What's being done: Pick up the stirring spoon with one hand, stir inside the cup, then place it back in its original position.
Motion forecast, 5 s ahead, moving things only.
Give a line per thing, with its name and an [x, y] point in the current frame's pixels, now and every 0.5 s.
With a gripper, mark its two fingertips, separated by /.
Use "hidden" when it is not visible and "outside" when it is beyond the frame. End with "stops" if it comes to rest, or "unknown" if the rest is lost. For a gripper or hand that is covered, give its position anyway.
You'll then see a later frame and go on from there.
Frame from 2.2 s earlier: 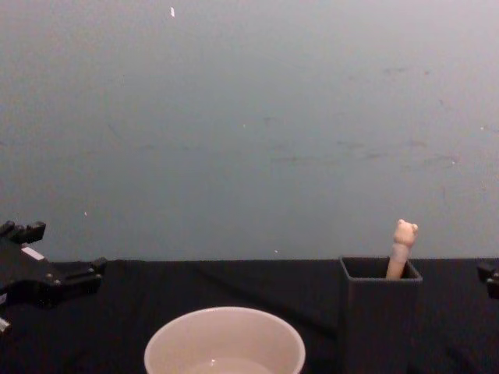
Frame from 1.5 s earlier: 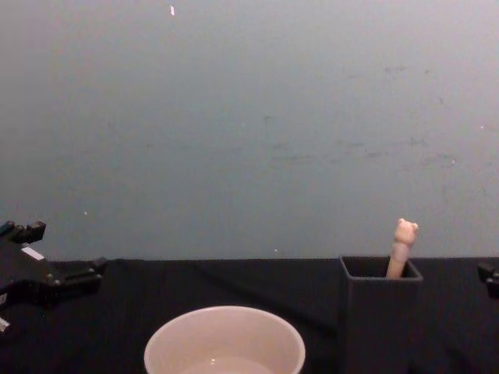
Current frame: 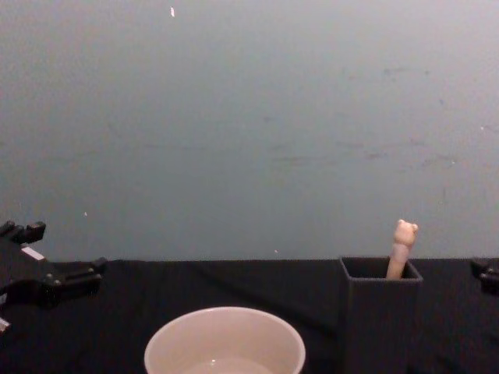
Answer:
metal spoon with bear-topped beige handle: [386, 304] [386, 304] [386, 304] [386, 304] [387, 304] [387, 303] [388, 303] [383, 274] [381, 233] [378, 162] [321, 182]
robot's right gripper: [480, 266]/outside [445, 262]/outside [401, 253]/[451, 235] [368, 247]/[418, 233] [363, 247]/[412, 233] [370, 244]/[405, 234] [385, 241]/[396, 238] [376, 235]/[388, 232] [378, 166]/[389, 163] [385, 86]/[396, 84] [314, 99]/[324, 95]

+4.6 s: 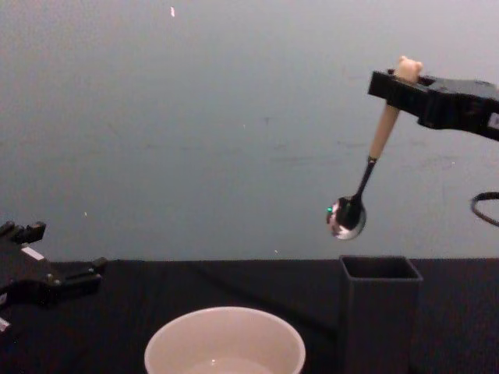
metal spoon with bear-topped beige handle: [377, 149] [307, 191] [249, 230] [241, 261] [233, 291] [239, 309] [258, 320] [231, 329] [236, 317] [246, 304] [234, 306]
robot's right gripper: [377, 84]/[389, 82] [294, 106]/[305, 101] [233, 178]/[243, 170] [216, 233]/[226, 222] [206, 256]/[216, 245] [217, 258]/[227, 247] [241, 259]/[251, 248] [205, 270]/[216, 258] [204, 248]/[215, 239] [226, 246]/[236, 236] [238, 253]/[248, 242]

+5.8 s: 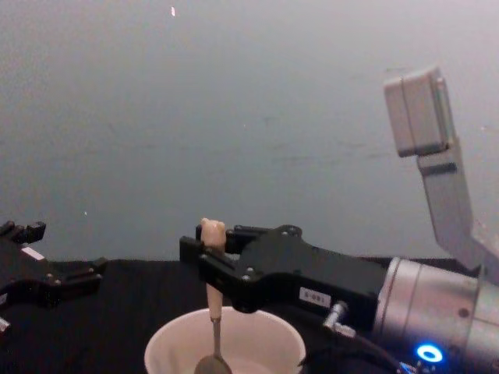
metal spoon with bear-topped beige handle: [214, 308] [234, 307] [254, 306] [253, 316] [226, 332] [219, 308] [233, 302] [256, 309] [249, 329] [218, 316] [236, 305]
robot's right gripper: [189, 247]/[201, 237] [213, 239]/[224, 231] [225, 240]/[236, 232] [240, 258]/[251, 248] [194, 272]/[206, 262] [197, 249]/[209, 241] [211, 245]/[223, 237] [234, 250]/[245, 242] [227, 265]/[239, 257] [199, 254]/[211, 247] [218, 245]/[230, 239]

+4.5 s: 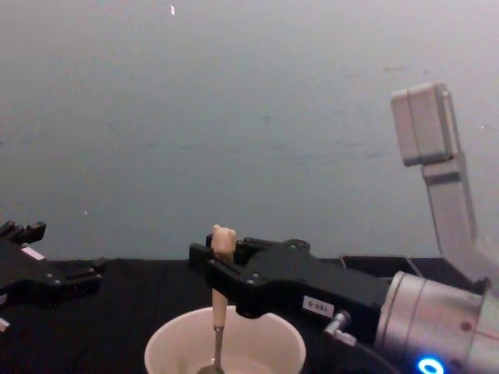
metal spoon with bear-topped beige handle: [218, 316] [236, 305] [237, 303] [252, 241] [305, 175] [372, 151] [389, 191] [376, 246] [378, 278] [380, 294] [380, 299]
robot's right gripper: [199, 254]/[211, 247] [218, 245]/[230, 239] [219, 243]/[231, 237] [233, 185]/[245, 180] [291, 104]/[303, 101] [374, 70]/[387, 68] [381, 126]/[393, 123] [360, 184]/[373, 182] [370, 214]/[383, 213] [372, 234]/[384, 233] [371, 237]/[383, 235]

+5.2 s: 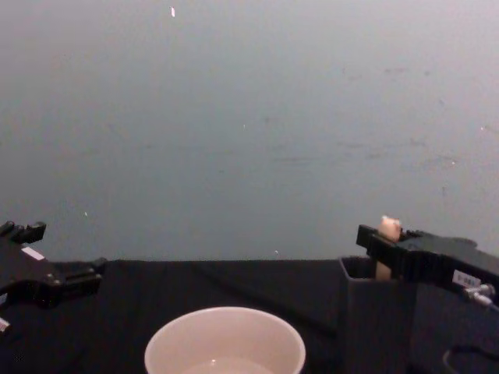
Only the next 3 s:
robot's right gripper: [367, 236]/[386, 234] [352, 236]/[397, 231] [353, 212]/[409, 206] [442, 154]/outside [446, 274]/outside [434, 311]/[490, 294] [434, 309]/[491, 291]

